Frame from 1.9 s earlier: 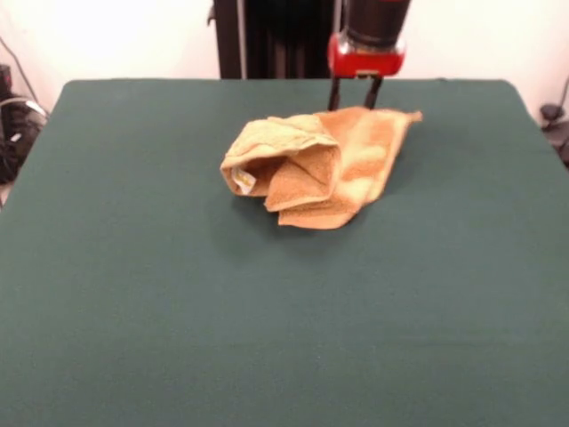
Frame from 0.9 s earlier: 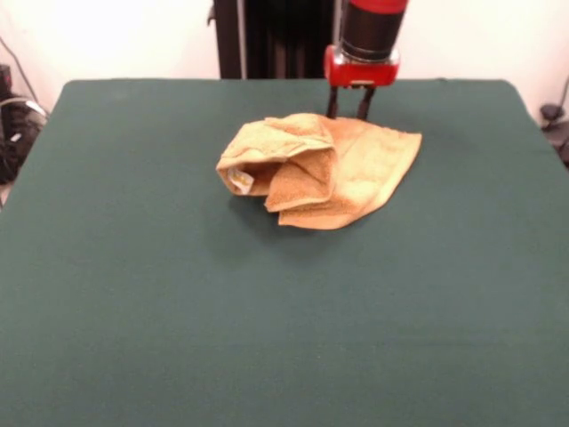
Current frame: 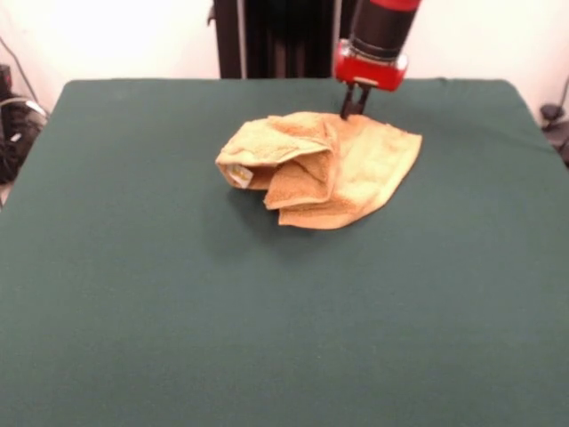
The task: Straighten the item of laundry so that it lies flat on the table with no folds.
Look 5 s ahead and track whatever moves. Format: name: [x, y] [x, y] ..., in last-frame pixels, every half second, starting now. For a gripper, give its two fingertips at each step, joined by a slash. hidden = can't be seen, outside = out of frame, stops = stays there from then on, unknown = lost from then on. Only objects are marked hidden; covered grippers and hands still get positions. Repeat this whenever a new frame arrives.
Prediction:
gripper: [350, 120]/[350, 120] [359, 118]/[359, 118] [371, 115]/[371, 115] [407, 108]/[407, 108] [413, 90]/[413, 90] [405, 49]/[405, 49] [394, 69]/[369, 57] [359, 104]/[333, 92] [347, 142]/[321, 131] [355, 153]/[329, 143] [390, 128]/[364, 117]

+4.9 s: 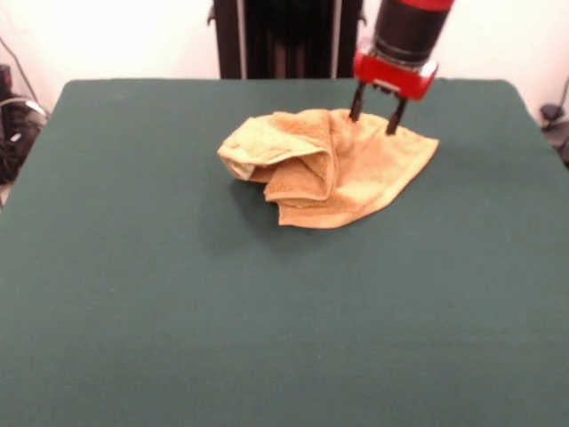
orange towel: [327, 162] [327, 162] [327, 162] [327, 163] [328, 163] [331, 162] [350, 159] [382, 154] [393, 156] stops
gripper: [383, 134]/[357, 122] [398, 134]/[372, 123] [388, 158]/[362, 147] [385, 158]/[385, 157] [385, 157]/[385, 157] [385, 157]/[385, 157] [406, 156]/[406, 156] [453, 141]/[453, 141] [462, 147]/[462, 147] stops

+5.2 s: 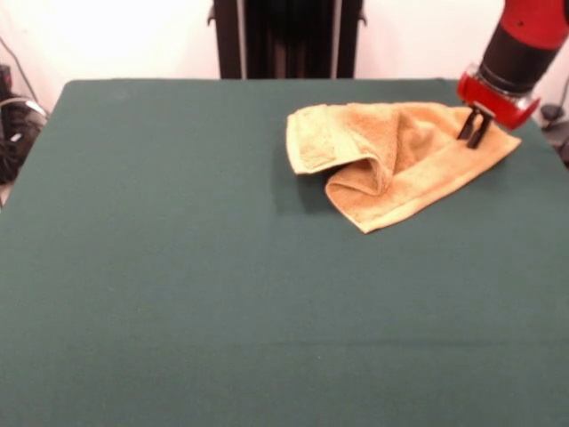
orange towel: [393, 156] [395, 157] [400, 160] [424, 167] [440, 172] [443, 174] [436, 173] [420, 169] stops
gripper: [464, 148]/[464, 148] [465, 149]/[465, 149] [475, 156]/[475, 156] [505, 171]/[505, 171] [525, 185]/[525, 185] [537, 200]/[510, 181] [411, 162]/[389, 143] [346, 103]/[327, 85] [364, 118]/[345, 102] [386, 131]/[366, 117] [378, 91]/[357, 75]

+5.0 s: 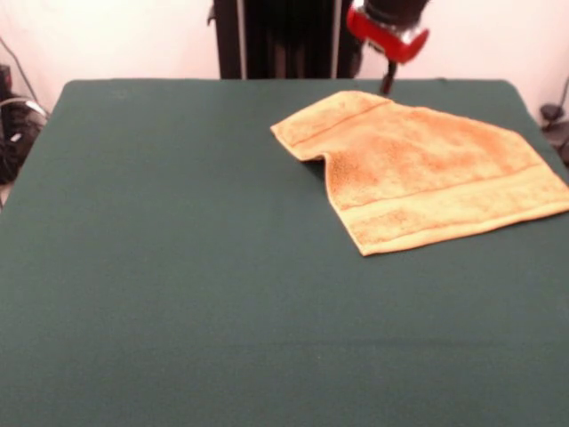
orange towel: [420, 169] [420, 169] [420, 169] [419, 170] [419, 171] [410, 173] [330, 169] [258, 170] [233, 189] [225, 195] [226, 195]
gripper: [378, 92]/[357, 77] [367, 71]/[344, 55] [337, 131]/[314, 116] [328, 166]/[308, 152] [328, 167]/[322, 162] [315, 164]/[315, 164] [236, 155]/[236, 155] [157, 150]/[157, 150] [132, 191]/[132, 191] [142, 227]/[122, 215] [157, 224]/[133, 210]

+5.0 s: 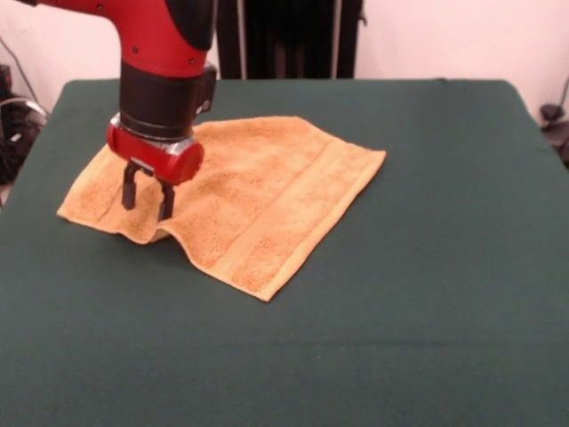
orange towel: [226, 195] [229, 197] [226, 196] [226, 196] [224, 198] [224, 203] [224, 203] [234, 204] [261, 211] [273, 219] [293, 230]
gripper: [157, 224]/[133, 210] [211, 215]/[183, 200] [272, 218]/[240, 204] [266, 234]/[237, 220] [262, 247]/[236, 233] [258, 248]/[257, 247] [259, 247]/[259, 247] [271, 246]/[271, 246] [327, 241]/[327, 241] [337, 243]/[337, 243] [365, 257]/[365, 257]

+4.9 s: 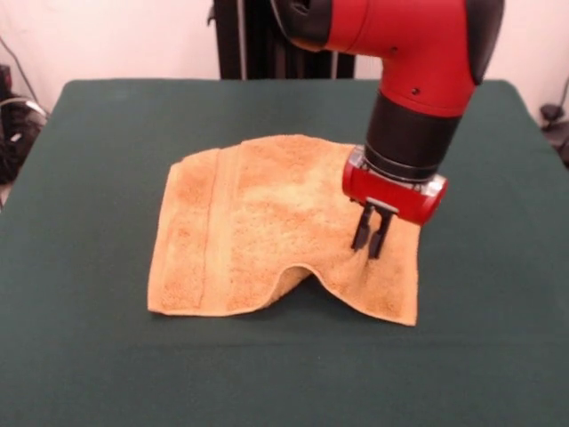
orange towel: [292, 229] [301, 237] [305, 241] [306, 242] [308, 246] [313, 256] stops
gripper: [359, 254]/[359, 254] [374, 267]/[374, 267] [378, 270]/[378, 270] [376, 260]/[376, 260] [371, 251]/[371, 251] [391, 272]/[356, 248] [405, 276]/[365, 252] [493, 223]/[457, 201] [446, 174]/[421, 151] [291, 169]/[270, 144] [265, 169]/[246, 145]

